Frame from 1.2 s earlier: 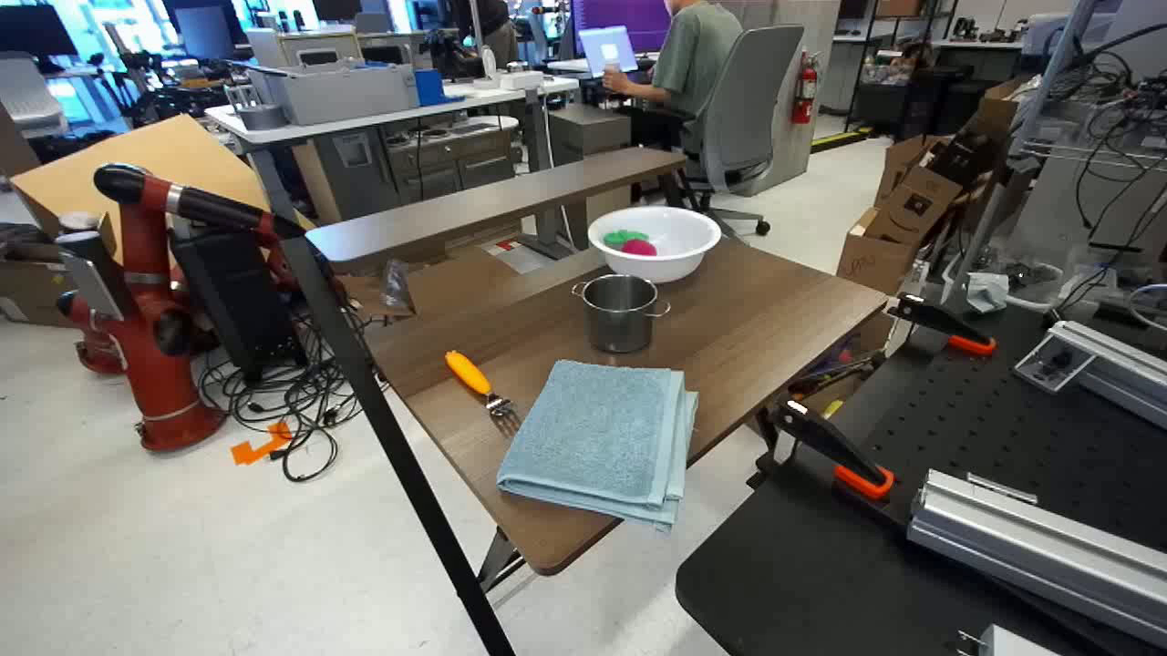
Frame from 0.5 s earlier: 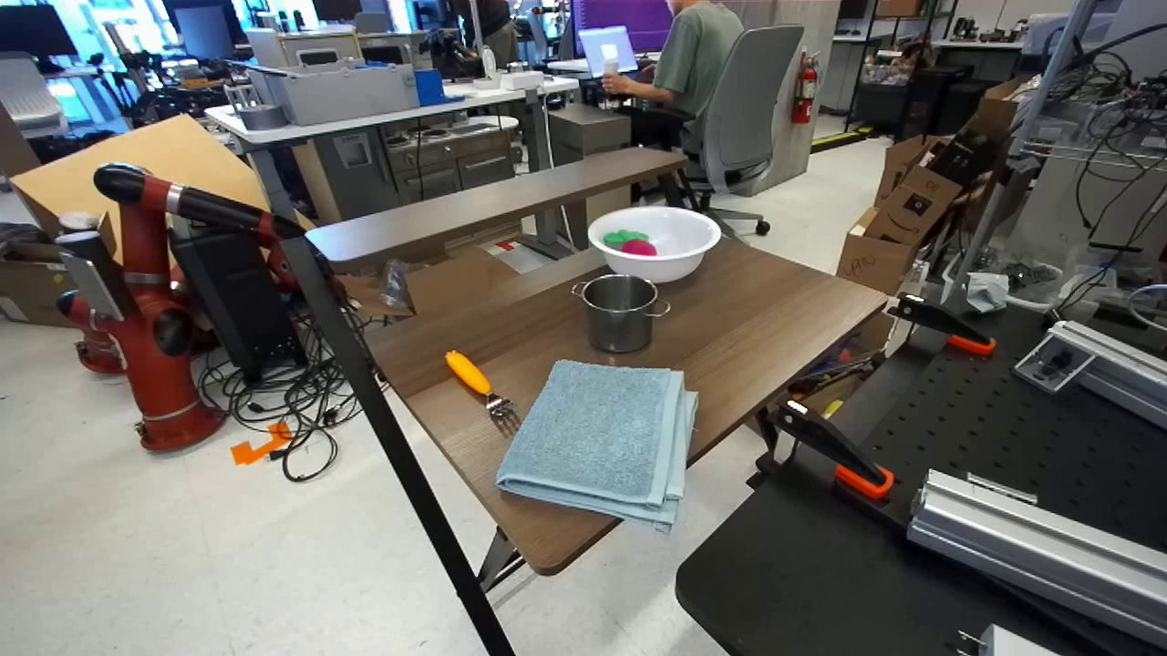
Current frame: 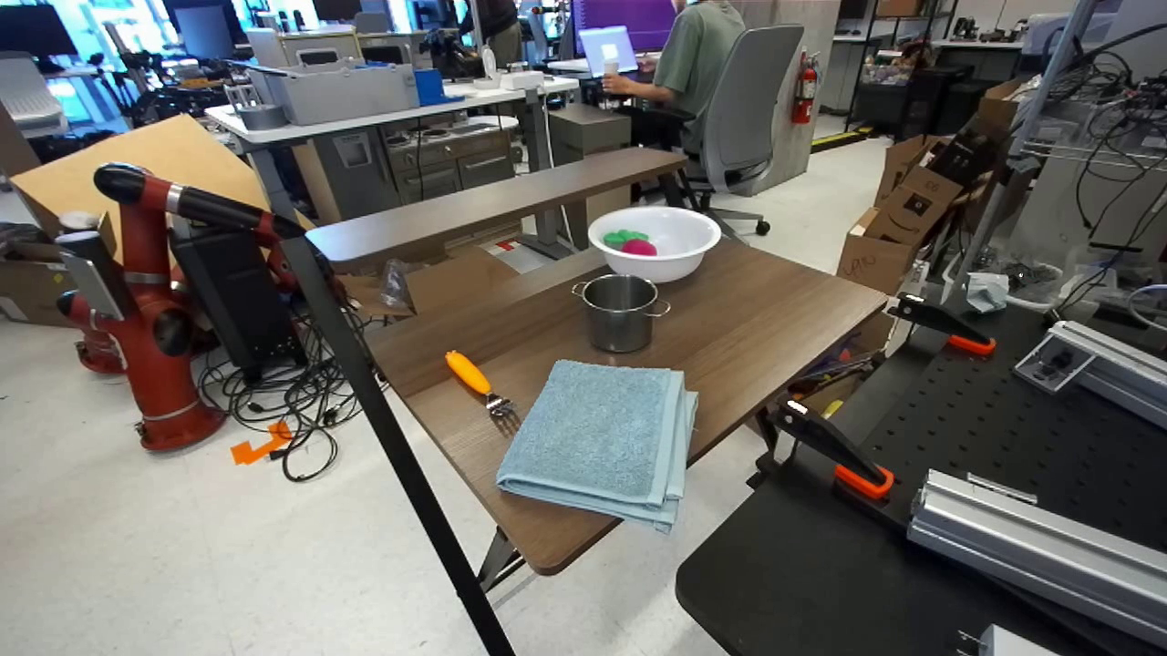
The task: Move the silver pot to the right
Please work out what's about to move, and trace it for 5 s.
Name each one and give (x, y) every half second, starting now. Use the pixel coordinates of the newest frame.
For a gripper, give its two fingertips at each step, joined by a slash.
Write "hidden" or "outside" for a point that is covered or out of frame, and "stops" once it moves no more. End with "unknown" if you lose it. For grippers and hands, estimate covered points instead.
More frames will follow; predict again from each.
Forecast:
silver pot: (620, 313) (620, 313) (620, 313) (620, 313) (620, 313) (621, 311) (627, 307) (640, 325) stops
gripper: outside (670, 103)/(581, 125) (618, 154)/(555, 187) (587, 208)/(548, 244) (575, 254)/(554, 291) (571, 289)/(561, 325) (584, 302)/(579, 336) (577, 287)/(572, 321) (571, 274)/(566, 307) (578, 300)/(575, 334) (594, 318)/(594, 353)

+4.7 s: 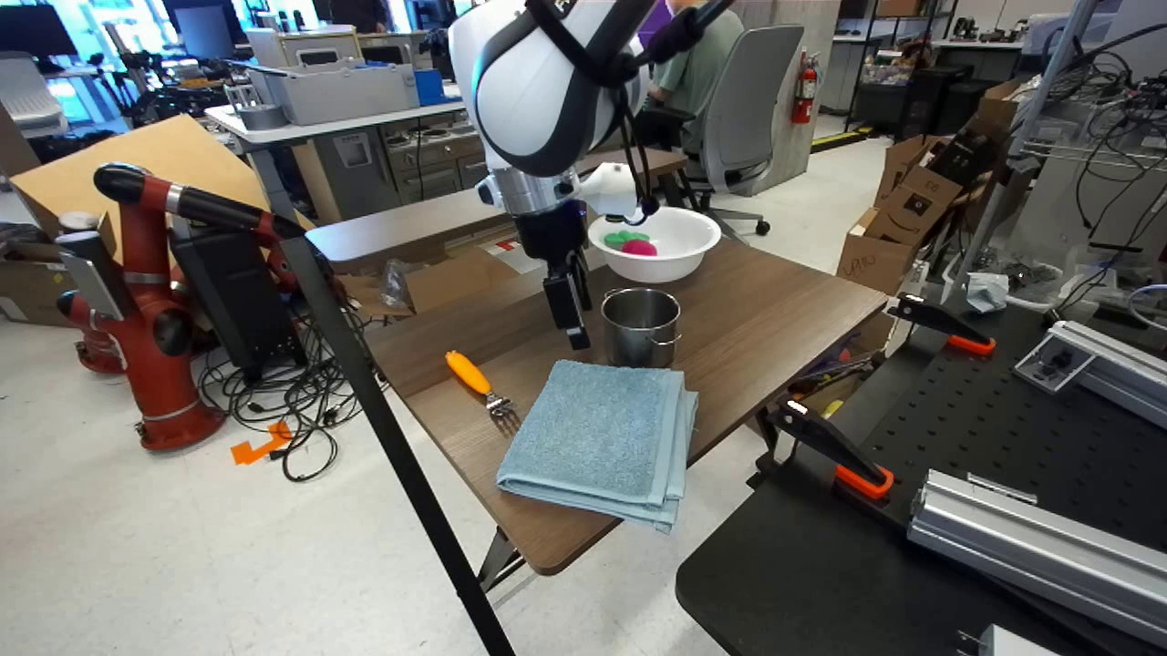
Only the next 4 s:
silver pot: (640, 328) (640, 328) (655, 323) (679, 316) (704, 308) (731, 301) (760, 295) (771, 293) (771, 292)
gripper: (585, 310)/(583, 345) (602, 322)/(603, 357) (619, 318)/(623, 351) (643, 311)/(650, 344) (671, 305)/(680, 339) (701, 298)/(709, 331) (729, 292)/(735, 325) (738, 280)/(744, 313) (718, 245)/(725, 279)

